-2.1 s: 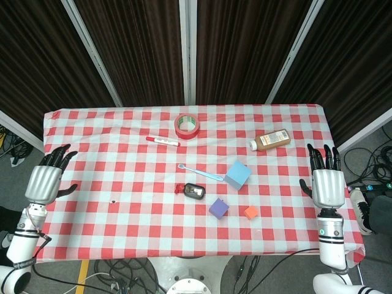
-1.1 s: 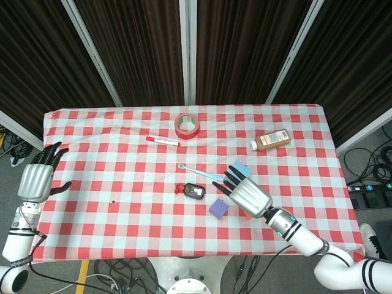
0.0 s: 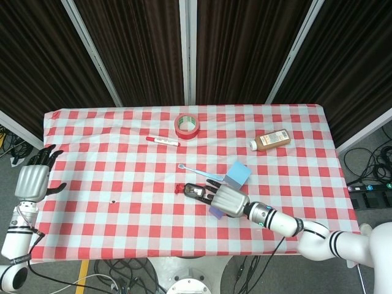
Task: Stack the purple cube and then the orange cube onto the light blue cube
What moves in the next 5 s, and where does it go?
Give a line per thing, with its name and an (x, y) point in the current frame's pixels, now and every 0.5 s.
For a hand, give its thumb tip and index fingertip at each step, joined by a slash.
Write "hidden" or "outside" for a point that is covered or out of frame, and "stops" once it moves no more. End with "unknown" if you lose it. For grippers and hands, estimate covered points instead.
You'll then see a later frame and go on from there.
purple cube: (219, 208) (218, 209) (220, 183) (237, 167) (245, 167) (245, 169) (243, 169) (241, 169) (241, 170) hidden hidden
right robot hand: (224, 214)/(195, 197) (222, 214)/(194, 196) (226, 189)/(197, 167) (243, 173)/(215, 150) (252, 173)/(223, 151) (251, 174)/(223, 153) (249, 174)/(220, 154) (247, 174)/(218, 156) (247, 175)/(217, 156) (245, 179)/(212, 159) (240, 185)/(204, 164)

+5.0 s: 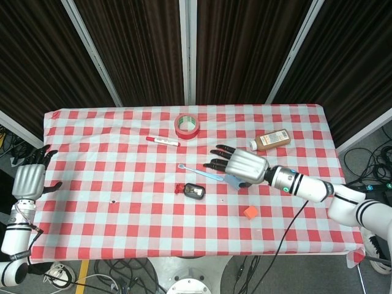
orange cube: (251, 213) (251, 213) (251, 213) (251, 213) (251, 213) (251, 213) (250, 213) (242, 203) (237, 177) (241, 163) (245, 162)
right robot hand: (239, 186)/(203, 165) (233, 202)/(195, 190) (257, 209)/(243, 192) (256, 213)/(240, 196) (254, 217)/(237, 201) (255, 218)/(241, 203) (255, 217)/(241, 204) (248, 208)/(233, 192) (244, 183)/(227, 166) (249, 167)/(232, 154) (252, 167)/(236, 155)

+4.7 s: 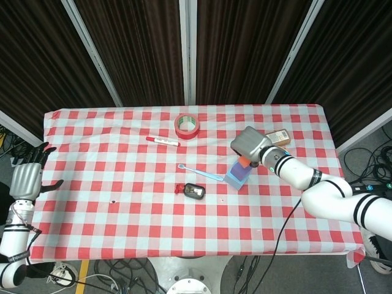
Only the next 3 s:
right robot hand: (252, 165)/(236, 154) (252, 167)/(236, 156) (250, 169)/(235, 157) (248, 169)/(233, 158) (248, 170)/(233, 159) (248, 170)/(232, 158) (247, 168)/(227, 153)

